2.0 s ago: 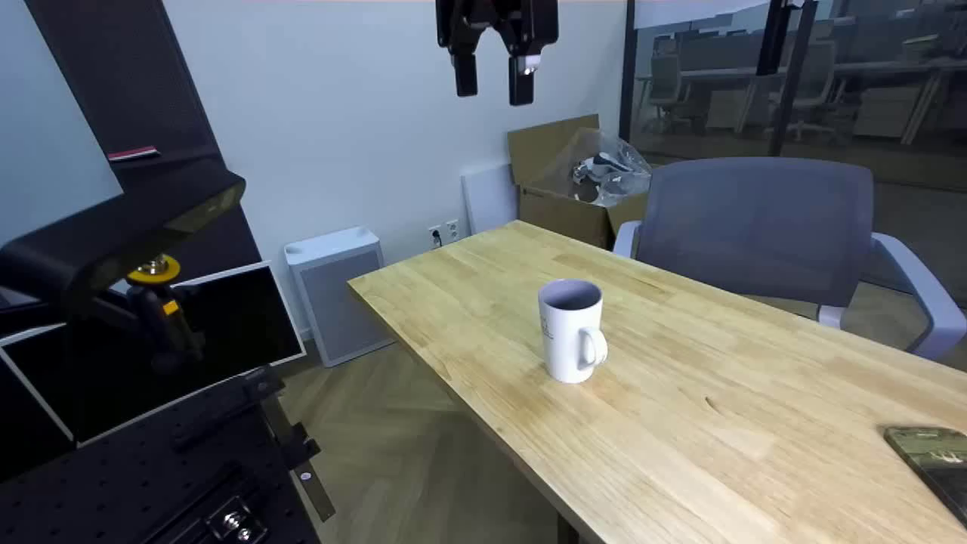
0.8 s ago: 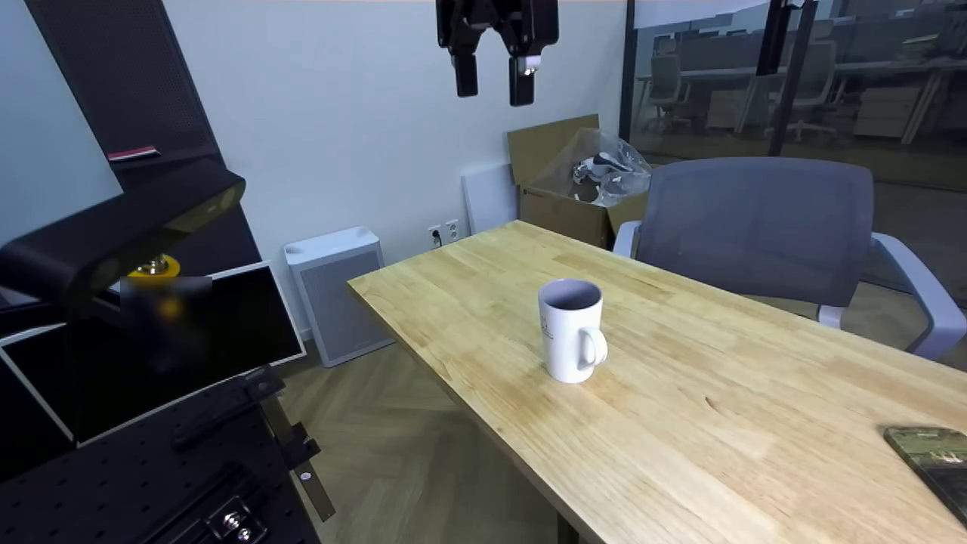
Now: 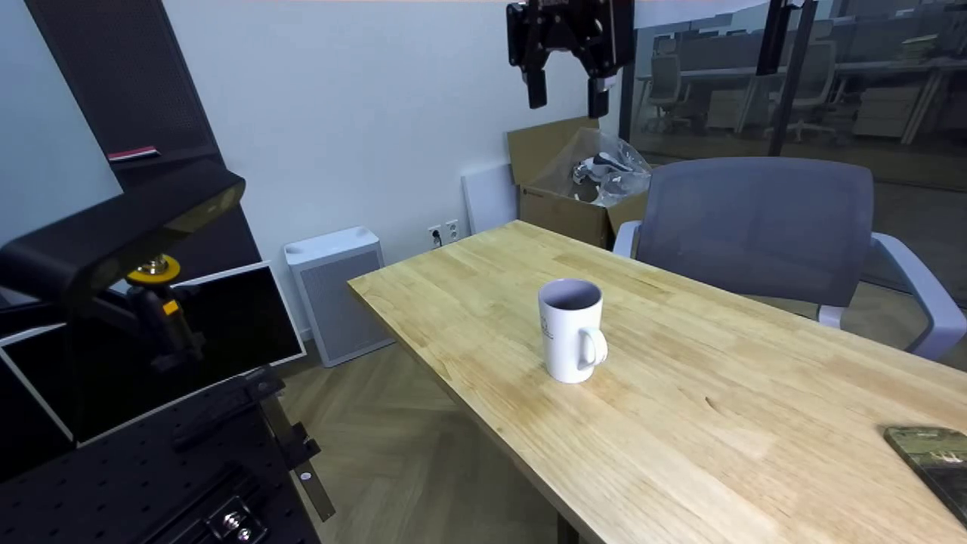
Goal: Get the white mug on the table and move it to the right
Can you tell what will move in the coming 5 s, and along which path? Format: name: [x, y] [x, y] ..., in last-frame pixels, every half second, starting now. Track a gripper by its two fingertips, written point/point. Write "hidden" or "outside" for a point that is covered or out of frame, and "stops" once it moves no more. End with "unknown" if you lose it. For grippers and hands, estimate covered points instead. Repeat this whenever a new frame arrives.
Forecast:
gripper: [598, 113]/[542, 104] [599, 174]/[550, 161] [548, 223]/[506, 208] [534, 239]/[494, 222] [559, 269]/[517, 248] [586, 271]/[542, 248] [586, 275]/[543, 251] [589, 281]/[548, 257] [577, 281]/[537, 259] [568, 283]/[529, 262] [571, 299]/[532, 277]

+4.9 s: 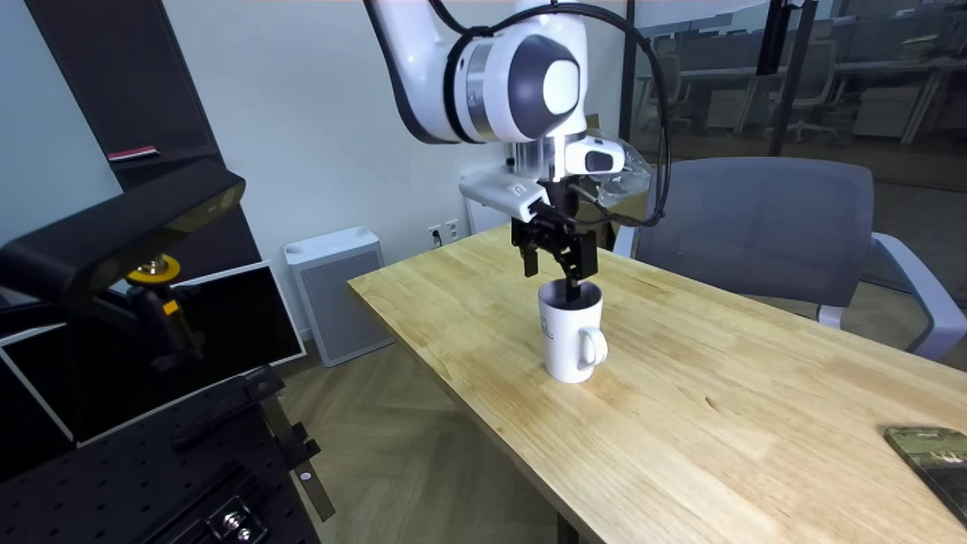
white mug: [573, 331] [573, 331] [583, 336] [596, 343] [609, 349] [622, 277] [635, 206] [743, 227] [851, 248] [898, 288] [897, 342]
gripper: [570, 297]/[532, 274] [572, 314]/[534, 290] [570, 325]/[542, 306] [568, 326]/[560, 320] [589, 332]/[585, 329] [602, 253]/[598, 251] [617, 195]/[612, 194] [717, 196]/[711, 194] [825, 217]/[817, 215] [878, 259]/[869, 255] [871, 311]/[862, 305]

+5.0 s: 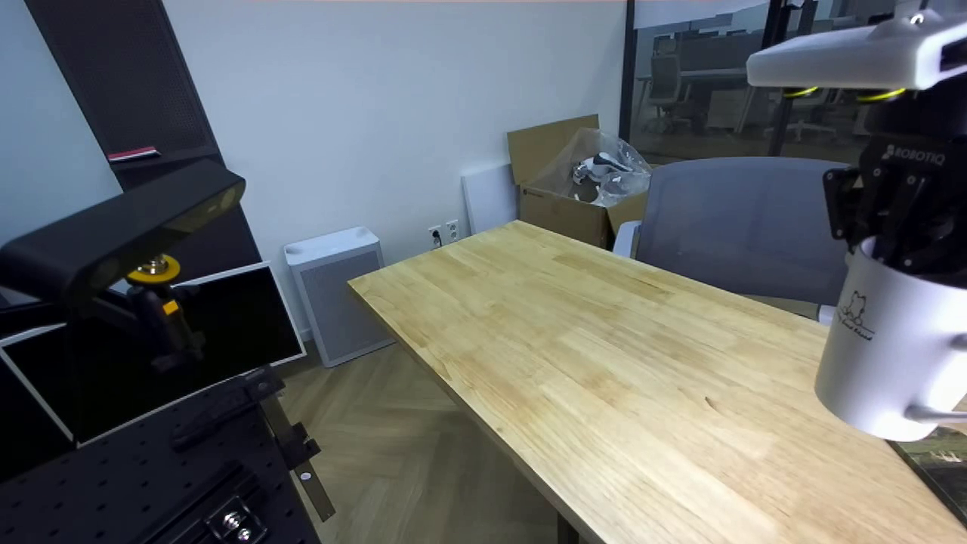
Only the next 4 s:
white mug: [897, 342] [937, 421] [965, 502] hidden hidden hidden hidden hidden hidden
gripper: [871, 311]/[862, 305] [920, 383]/[909, 375] outside outside outside outside outside outside outside

